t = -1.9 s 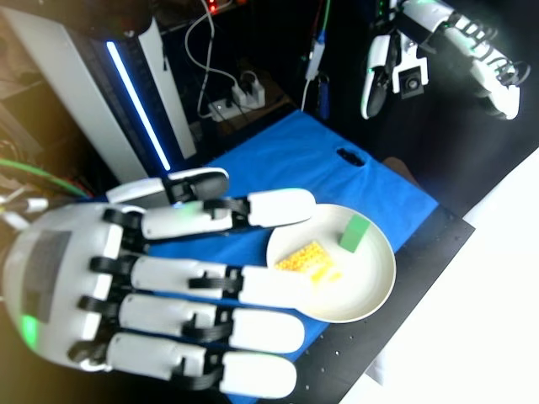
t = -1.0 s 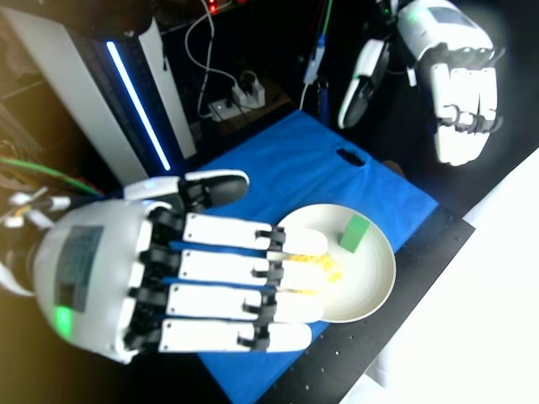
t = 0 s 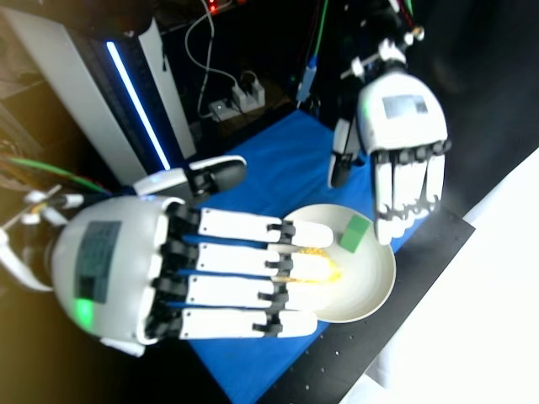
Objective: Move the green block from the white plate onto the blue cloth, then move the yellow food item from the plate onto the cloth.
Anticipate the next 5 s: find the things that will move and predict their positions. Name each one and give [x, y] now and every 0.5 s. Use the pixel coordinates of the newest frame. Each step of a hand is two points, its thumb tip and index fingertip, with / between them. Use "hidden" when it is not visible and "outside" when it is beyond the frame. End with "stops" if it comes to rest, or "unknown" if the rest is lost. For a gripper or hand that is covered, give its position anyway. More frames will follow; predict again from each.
green block: [355, 233] [355, 233] [355, 233] [355, 233] [356, 230] [356, 230] [358, 205] [335, 175] [304, 151] [285, 144] [279, 152]
left robot hand: [243, 167]/[331, 236] [252, 168]/[332, 228] [253, 165]/[336, 220] [253, 164]/[335, 216] [256, 162]/[336, 211] [256, 162]/[337, 209] [257, 161]/[338, 208] [259, 165]/[338, 207] [262, 163]/[340, 204] [265, 159]/[343, 200] [266, 159]/[344, 198]
right robot hand: [334, 185]/[384, 242] [329, 197]/[377, 256] [327, 209]/[379, 263] [327, 213]/[375, 268] [343, 218]/[368, 250] [346, 219]/[366, 247] [347, 195]/[368, 224] [327, 166]/[339, 192] [300, 143]/[302, 163] [284, 137]/[280, 155] [279, 145]/[276, 163]

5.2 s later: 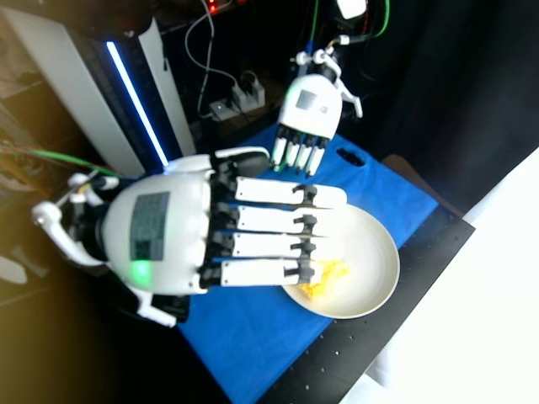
yellow food item: [315, 268] [315, 268] [315, 268] [315, 268] [315, 268] hidden hidden hidden hidden [315, 271] [317, 284]
left robot hand: [267, 158]/[344, 198] [268, 159]/[344, 198] [268, 159]/[344, 198] [268, 161]/[343, 201] [273, 168]/[363, 212] [287, 208]/[380, 243] [298, 239]/[383, 268] [302, 248]/[384, 276] [303, 247]/[385, 258] [302, 252]/[379, 256] [302, 263]/[341, 267]
right robot hand: [279, 149]/[276, 167] [278, 150]/[276, 169] [273, 138]/[272, 174] [269, 121]/[282, 167] [309, 127]/[355, 169] [340, 145]/[415, 185] [348, 155]/[424, 198] [354, 161]/[421, 206] stops

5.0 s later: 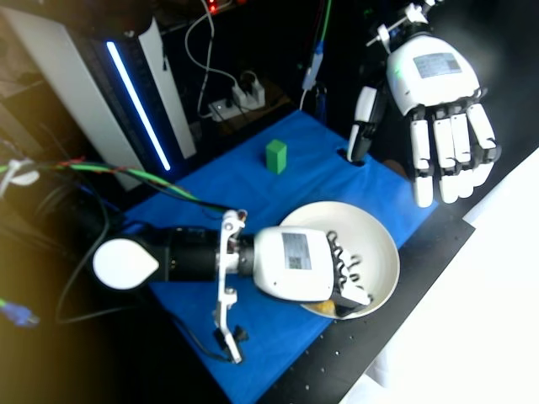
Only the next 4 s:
yellow food item: [317, 284] [312, 276] [301, 242] [281, 220] [259, 216] [238, 211] [233, 209] [233, 209] hidden
left robot hand: [302, 263]/[341, 267] [297, 257]/[329, 260] [284, 225]/[316, 225] [265, 206]/[297, 202] [246, 202]/[279, 197] [227, 198]/[261, 191] [223, 183]/[274, 164] [214, 152]/[286, 127] [200, 121]/[286, 101]
right robot hand: [354, 160]/[424, 205] [352, 161]/[421, 206] [354, 163]/[418, 208] [353, 163]/[416, 209] [350, 163]/[412, 211] [347, 163]/[408, 212] [336, 155]/[406, 202] [311, 128]/[395, 164] [285, 98]/[380, 119]

